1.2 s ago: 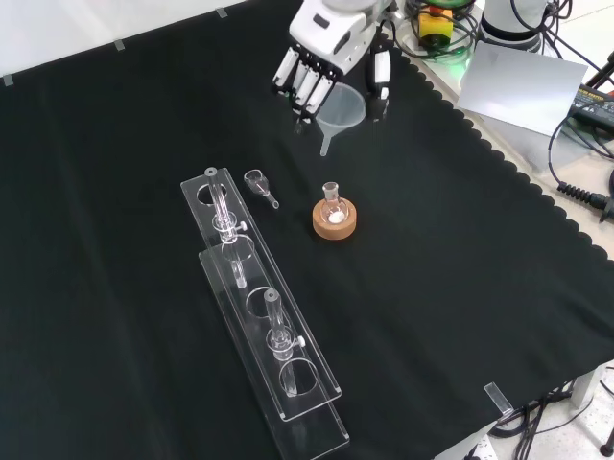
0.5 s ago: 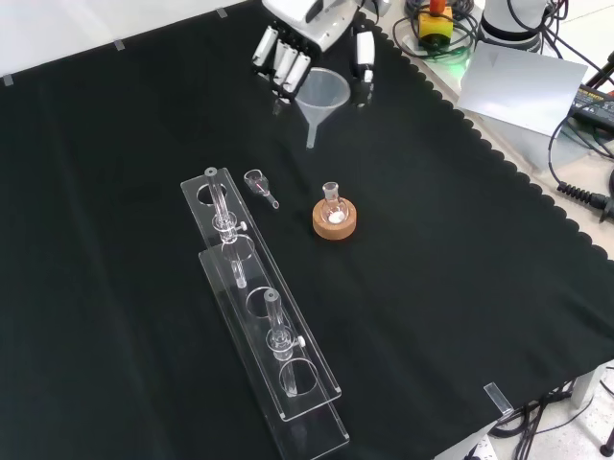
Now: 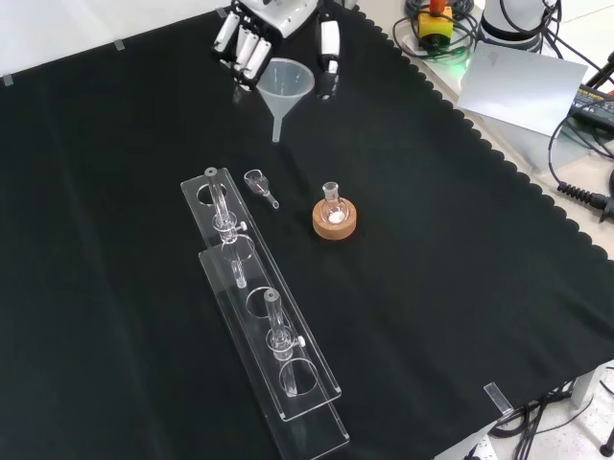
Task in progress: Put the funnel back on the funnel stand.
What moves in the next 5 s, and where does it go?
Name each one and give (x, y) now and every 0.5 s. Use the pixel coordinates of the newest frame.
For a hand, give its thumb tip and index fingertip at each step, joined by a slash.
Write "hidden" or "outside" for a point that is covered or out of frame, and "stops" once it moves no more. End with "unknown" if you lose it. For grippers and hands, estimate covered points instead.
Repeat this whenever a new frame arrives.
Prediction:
translucent plastic funnel: (284, 90) (246, 104) (219, 121) (213, 135) (210, 141) (208, 150) (207, 160) (205, 170) (205, 177) stops
five-fingered robot hand: (325, 97)/(238, 99) (289, 112)/(198, 115) (263, 128)/(172, 134) (257, 140)/(166, 150) (254, 146)/(164, 158) (253, 155)/(163, 169) (252, 164)/(161, 180) (253, 175)/(158, 190) (258, 167)/(164, 182) (266, 148)/(175, 162) (302, 108)/(214, 113)

